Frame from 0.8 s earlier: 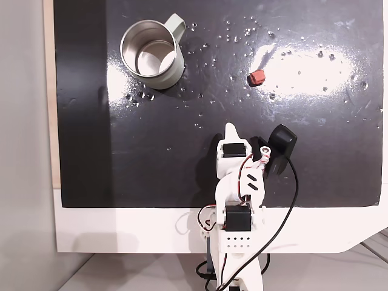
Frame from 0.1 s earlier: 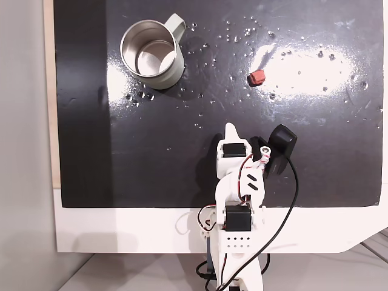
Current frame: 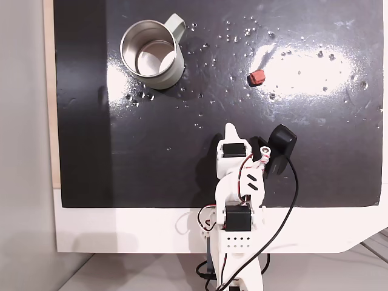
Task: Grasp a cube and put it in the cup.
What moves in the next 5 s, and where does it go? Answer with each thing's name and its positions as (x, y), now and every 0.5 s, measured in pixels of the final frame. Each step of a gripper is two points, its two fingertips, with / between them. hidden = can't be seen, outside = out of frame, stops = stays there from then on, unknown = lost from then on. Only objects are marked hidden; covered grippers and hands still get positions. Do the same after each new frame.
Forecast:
gripper: (233, 126)/(233, 126) (235, 122)/(235, 122) (246, 112)/(246, 112) (259, 90)/(259, 90) (259, 80)/(259, 80) (261, 78)/(261, 78) (259, 78)/(259, 77) (258, 83)/(257, 63) (258, 89)/(257, 70) (261, 87)/(261, 69) (261, 85)/(261, 74)

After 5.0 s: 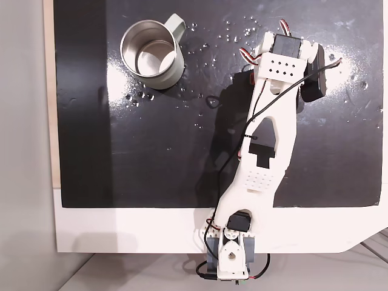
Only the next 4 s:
gripper: (261, 85)/(261, 74) (260, 83)/(259, 73) (257, 68)/(256, 56) (251, 68)/(250, 55) (201, 52)/(198, 39) (160, 62)/(155, 51) (163, 57)/(157, 43) (162, 55)/(150, 26) unknown

